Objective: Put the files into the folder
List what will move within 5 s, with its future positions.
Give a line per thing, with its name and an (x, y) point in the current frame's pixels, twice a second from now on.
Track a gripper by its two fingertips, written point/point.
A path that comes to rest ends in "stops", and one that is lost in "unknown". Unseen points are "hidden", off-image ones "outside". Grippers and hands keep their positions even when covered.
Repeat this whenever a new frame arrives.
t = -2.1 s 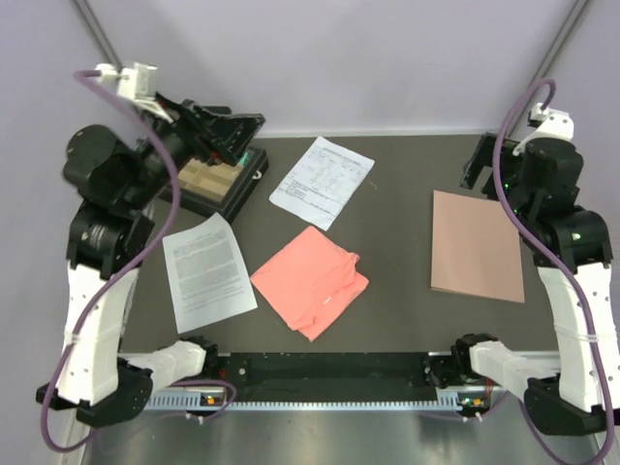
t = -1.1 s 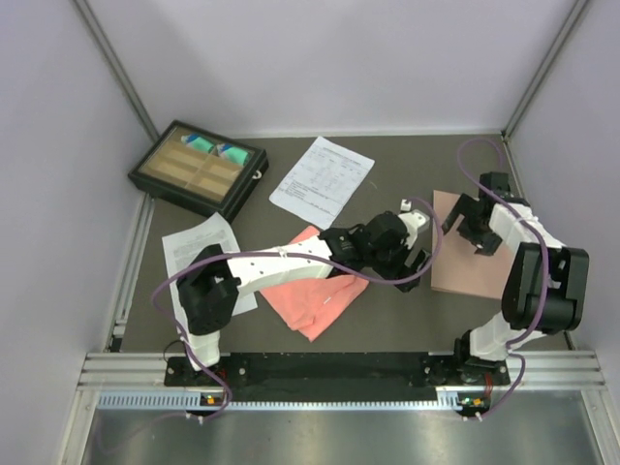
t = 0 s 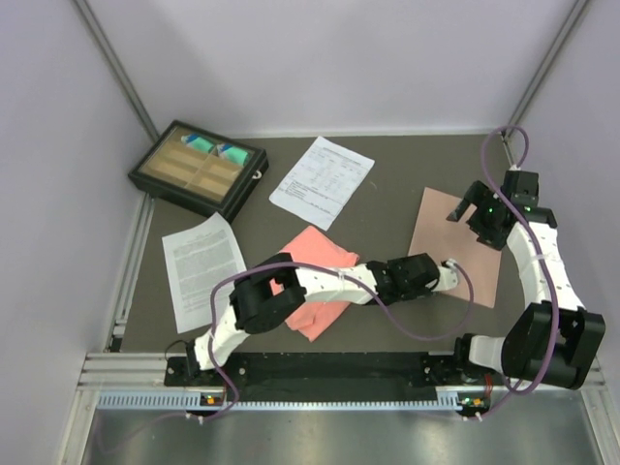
pinkish-tan folder: (457, 247) (457, 244) (458, 234) stops
robot's left gripper: (402, 266)/(407, 284) (407, 269)/(408, 275) (401, 266)/(401, 266) (378, 247)/(392, 257) (402, 242)/(418, 245) (385, 231)/(395, 232) (377, 265)/(390, 262) (410, 278)/(417, 271) (408, 261)/(412, 256) (415, 256)/(418, 252) (414, 250)/(414, 250)
robot's right gripper: (450, 218)/(478, 238) (451, 220)/(478, 240) (461, 222)/(491, 241) (447, 229)/(474, 248) (447, 232)/(475, 252) (445, 234)/(472, 254) (432, 234)/(460, 252) (440, 225)/(468, 243) (436, 221)/(463, 239) stops

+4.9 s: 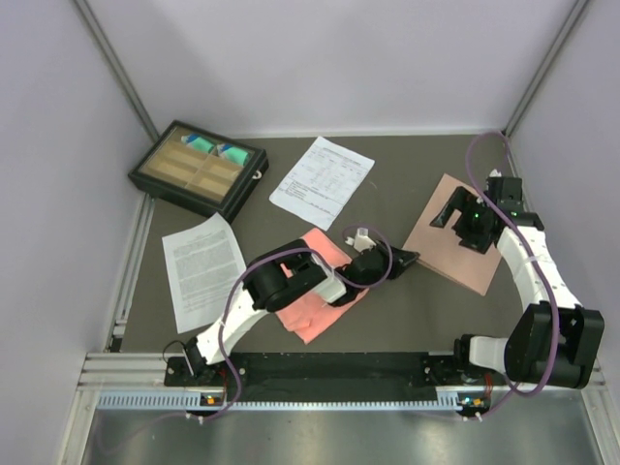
pinkish-tan folder: (457, 234) (446, 229) (444, 227) (453, 230) (475, 232) (462, 244) (450, 231) (442, 231) (438, 233) stops
robot's left gripper: (417, 253)/(417, 253) (404, 242)/(404, 242) (400, 237)/(400, 237) (406, 255)/(406, 253) (401, 266)/(411, 260) (347, 235)/(363, 232) (322, 236)/(342, 227) (339, 239)/(359, 229) (344, 238)/(364, 228) (345, 235)/(368, 229) (348, 246)/(370, 241)
robot's right gripper: (433, 224)/(460, 242) (455, 222)/(480, 244) (460, 236)/(474, 263) (471, 237)/(471, 237) (469, 210)/(469, 210) (421, 222)/(423, 222) (371, 227)/(402, 225) (365, 228)/(390, 232) (361, 227)/(383, 235) (387, 231)/(416, 237) (388, 237)/(417, 242)

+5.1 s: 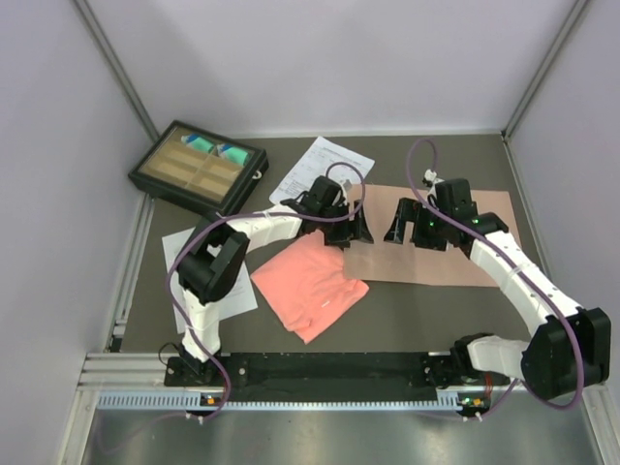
white sheet with printed paragraphs: (207, 274) (207, 274) (207, 274) (207, 274) (196, 288) (248, 254) (319, 213) (387, 208) (417, 201) (415, 191) (415, 187)
robot's left gripper: (351, 245)/(372, 241) (307, 229)/(334, 226) (213, 253)/(238, 232) (196, 247)/(223, 225) (193, 245)/(220, 222) (152, 204)/(182, 183) (244, 199)/(269, 189) (331, 240)/(352, 236) (340, 238)/(357, 235) (340, 243)/(355, 241) (345, 245)/(356, 242)
robot's right gripper: (386, 238)/(415, 243) (382, 248)/(409, 253) (277, 226)/(301, 220) (232, 244)/(248, 240) (214, 267)/(214, 267) (208, 237)/(208, 237) (361, 214)/(361, 214) (421, 206)/(421, 206) (433, 187)/(433, 187) (431, 180)/(431, 180) (432, 176)/(432, 176)

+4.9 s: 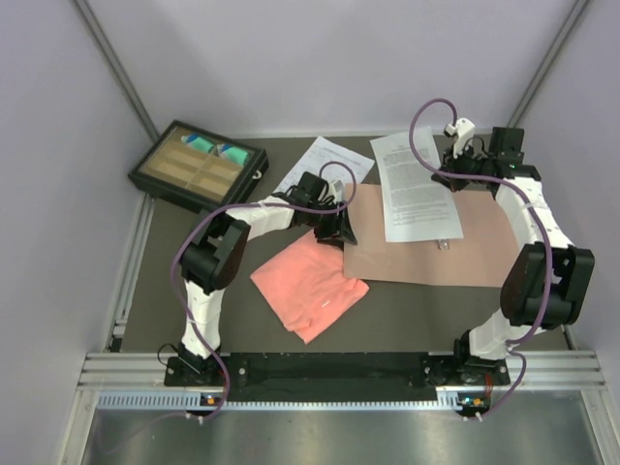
white sheet with printed paragraphs: (416, 187) (410, 186) (406, 190) (402, 191) (420, 189) (423, 187) (417, 186) (414, 188) stops
robot's left gripper: (344, 245)/(356, 242) (349, 242)/(354, 240) (349, 240)/(355, 239) (347, 239)/(357, 237) (345, 213)/(366, 212) (370, 185)/(378, 186) (381, 188)/(378, 184) (382, 190)/(381, 187) (372, 186)/(372, 186) (365, 172)/(365, 172) (366, 171)/(366, 171)
robot's right gripper: (432, 177)/(432, 177) (426, 178)/(426, 178) (419, 187)/(419, 187) (416, 189)/(416, 189) (433, 180)/(433, 180) (433, 176)/(433, 176) (429, 179)/(429, 179) (428, 182)/(428, 182) (428, 184)/(430, 183) (427, 190)/(432, 190) (428, 187)/(434, 189)

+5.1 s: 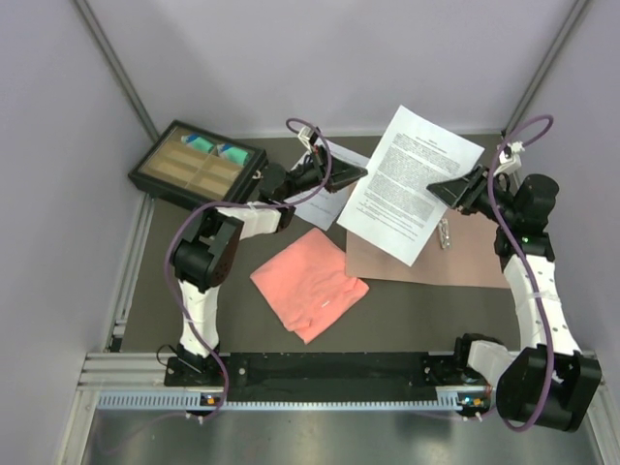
white sheet with printed paragraphs: (411, 185) (410, 190) (406, 192) (401, 191) (396, 181) (406, 180) (419, 176) (417, 185) (416, 194) (415, 199) (412, 204)
robot's left gripper: (367, 171)/(367, 171) (372, 182)/(371, 182) (376, 190)/(377, 190) (378, 184)/(378, 184) (377, 164)/(377, 164) (377, 171)/(377, 171) (343, 191)/(354, 188) (334, 227)/(349, 224) (337, 236)/(350, 233) (341, 235)/(353, 233) (347, 237)/(356, 235)
robot's right gripper: (429, 185)/(434, 187) (427, 189)/(427, 189) (424, 191)/(424, 191) (424, 190)/(429, 188) (420, 192)/(426, 191) (422, 192)/(423, 192) (426, 182)/(426, 182) (421, 191)/(421, 191) (426, 190)/(426, 190) (422, 196)/(422, 196) (422, 200)/(422, 200)

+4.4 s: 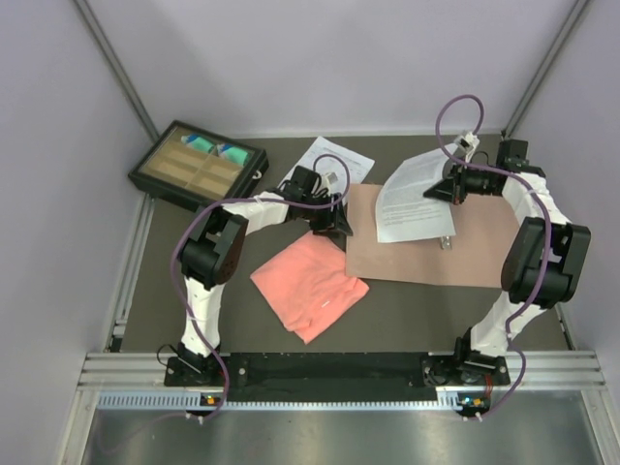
white sheet with printed paragraphs: (416, 198) (412, 203) (409, 208) (408, 215) (404, 221) (397, 223) (394, 227) (393, 234) (392, 235) (395, 230) (397, 227)
robot's left gripper: (340, 236)/(352, 233) (346, 238)/(356, 235) (348, 237)/(357, 234) (350, 235)/(358, 232) (350, 235)/(358, 233) (352, 236)/(359, 234) (352, 237)/(360, 234) (350, 242)/(358, 240) (351, 243)/(357, 241) (351, 244)/(357, 242) (356, 242)/(357, 241)
robot's right gripper: (423, 194)/(423, 194) (421, 199)/(421, 199) (422, 210)/(422, 210) (415, 226)/(417, 227) (423, 232)/(426, 233) (410, 234)/(410, 234) (418, 235)/(419, 235) (419, 253)/(419, 253) (418, 249)/(418, 249) (422, 245)/(422, 245) (423, 242)/(423, 242)

